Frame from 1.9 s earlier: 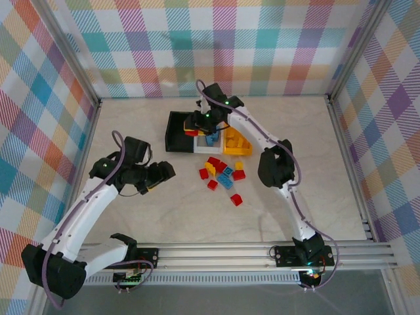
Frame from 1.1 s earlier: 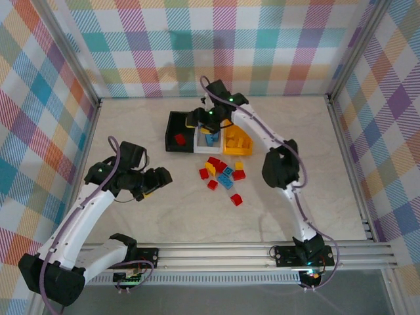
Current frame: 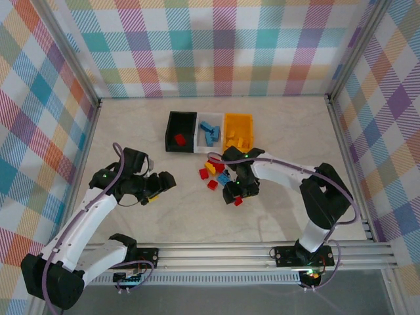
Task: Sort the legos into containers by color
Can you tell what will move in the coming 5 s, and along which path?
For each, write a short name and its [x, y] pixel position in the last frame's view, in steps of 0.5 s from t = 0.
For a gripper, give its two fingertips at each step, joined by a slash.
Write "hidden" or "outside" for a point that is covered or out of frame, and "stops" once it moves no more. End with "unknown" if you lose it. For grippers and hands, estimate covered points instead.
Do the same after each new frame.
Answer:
red lego brick: [236, 199] [237, 200] [237, 198] [221, 179] [196, 157] [175, 139] stops
robot's left gripper: [158, 195]/[173, 185] [158, 195]/[173, 185] [158, 195]/[174, 185] [157, 193]/[173, 183] [152, 192]/[168, 182] [149, 191]/[166, 182] [154, 188]/[171, 178] stops
robot's right gripper: [230, 202]/[244, 197] [231, 202]/[244, 198] [236, 200]/[243, 198] [219, 182]/[225, 181] [180, 140]/[185, 141] [177, 129]/[187, 133] [200, 145]/[212, 146] [206, 171]/[216, 170] [206, 171]/[215, 168] [208, 171]/[216, 168] [210, 171]/[214, 169]

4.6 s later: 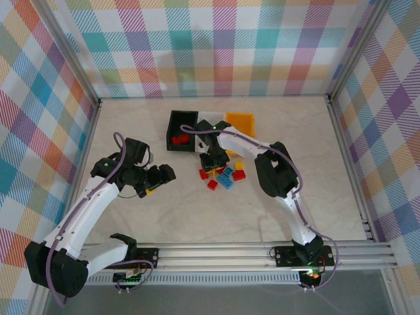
yellow curved lego piece: [211, 169] [214, 161] [222, 148] [234, 137] stops
red lego brick: [203, 173] [203, 173] [203, 173] [203, 173] [203, 173] [203, 173] [202, 174] [198, 175] [191, 157] [188, 141] hidden
robot's left gripper: [155, 188]/[172, 179] [156, 188]/[173, 178] [158, 186]/[175, 176] [169, 189]/[186, 181] [193, 177]/[208, 172] [199, 173]/[211, 169] [196, 176]/[207, 174] [196, 177]/[203, 176] [190, 161]/[198, 159] [182, 131]/[189, 129] [178, 131]/[191, 127]
robot's right gripper: [208, 171]/[215, 169] [211, 170]/[215, 168] [222, 148]/[226, 148] [234, 132]/[243, 133] [243, 146]/[255, 148] [251, 168]/[264, 171] [251, 169]/[263, 173] [247, 172]/[259, 175] [242, 183]/[254, 184] [240, 179]/[252, 180] [237, 177]/[249, 178]

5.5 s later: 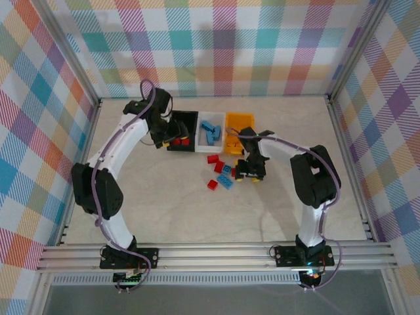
red lego brick: [237, 173] [238, 172] [239, 172] [240, 170] [240, 167] [208, 143] [183, 128] [178, 129] stops
robot's left gripper: [169, 143]/[183, 137] [165, 158]/[181, 151] [164, 164]/[180, 156] [164, 165]/[180, 157] [164, 167]/[180, 159] [157, 178]/[173, 169] [153, 187]/[169, 177] [166, 191]/[184, 186] [197, 184]/[214, 186] [209, 182]/[223, 185] [207, 185]/[219, 188]
robot's right gripper: [240, 180]/[252, 180] [239, 176]/[253, 178] [232, 173]/[246, 174] [233, 172]/[245, 173] [236, 169]/[246, 170] [196, 132]/[204, 135] [181, 121]/[191, 128] [203, 139]/[215, 144] [235, 171]/[248, 176] [246, 176]/[259, 182] [246, 177]/[260, 183]

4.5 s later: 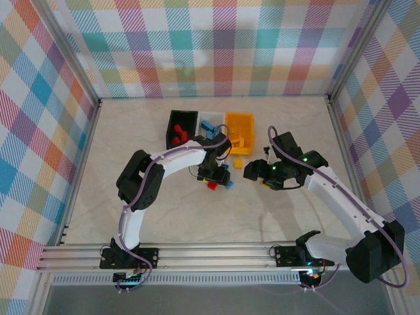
red lego brick: [212, 185] [211, 185] [209, 186] [199, 162] [191, 141] [189, 129] [185, 127] stops
robot's left gripper: [209, 182]/[223, 185] [207, 185]/[219, 188] [207, 185]/[215, 187] [200, 181]/[207, 182] [187, 131]/[194, 129] [183, 129]/[190, 127] [177, 129]/[191, 126] [163, 147]/[179, 141] [159, 168]/[175, 160] [161, 175]/[176, 166] [160, 194]/[175, 183]
robot's right gripper: [246, 176]/[260, 182] [246, 177]/[260, 183] [246, 182]/[260, 189] [242, 177]/[255, 183] [239, 172]/[253, 177] [240, 175]/[254, 180] [227, 179]/[241, 179] [220, 182]/[233, 177] [219, 182]/[231, 176] [221, 183]/[228, 180] [222, 190]/[228, 189]

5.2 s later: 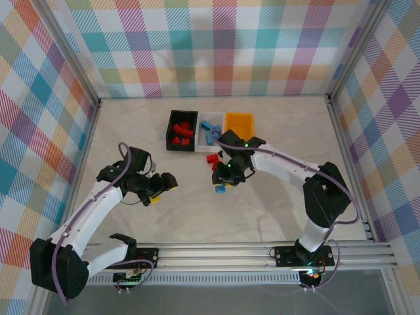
long blue lego brick: [220, 186] [216, 169] [211, 152] [207, 135] stops
robot's left gripper: [160, 197]/[175, 187] [160, 201]/[174, 189] [157, 198]/[173, 185] [162, 192]/[180, 182] [177, 191]/[195, 181] [173, 188]/[193, 178] [163, 185]/[183, 175] [163, 187]/[183, 176] stops
robot's right gripper: [216, 184]/[222, 185] [203, 127]/[208, 130] [203, 123]/[209, 127] [208, 124]/[218, 129] [220, 174]/[230, 170] [214, 167]/[221, 157] [218, 168]/[224, 158] [223, 171]/[229, 162] [222, 172]/[228, 165] [223, 170]/[227, 165] [219, 166]/[224, 162]

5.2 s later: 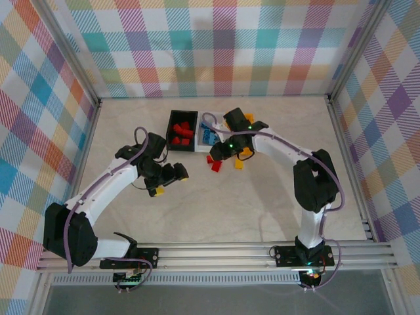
red lego brick: [217, 166] [217, 166] [217, 166] [217, 166] [217, 166] hidden [217, 166] [217, 166] [213, 172] [202, 163] [188, 143]
robot's left gripper: [164, 190]/[184, 179] [162, 194]/[182, 182] [160, 196]/[180, 184] [162, 194]/[183, 183] [185, 178]/[208, 176] [207, 168]/[225, 170] [209, 166]/[225, 170] [211, 164]/[224, 168] [213, 166]/[220, 168] [199, 179]/[206, 179] [177, 135]/[184, 131]
robot's right gripper: [213, 157]/[217, 154] [202, 136]/[207, 134] [203, 132]/[211, 129] [207, 134]/[216, 132] [234, 155]/[243, 155] [242, 151]/[250, 151] [247, 153]/[254, 153] [247, 154]/[254, 154] [246, 154]/[253, 155] [238, 160]/[245, 162] [220, 170]/[230, 170]

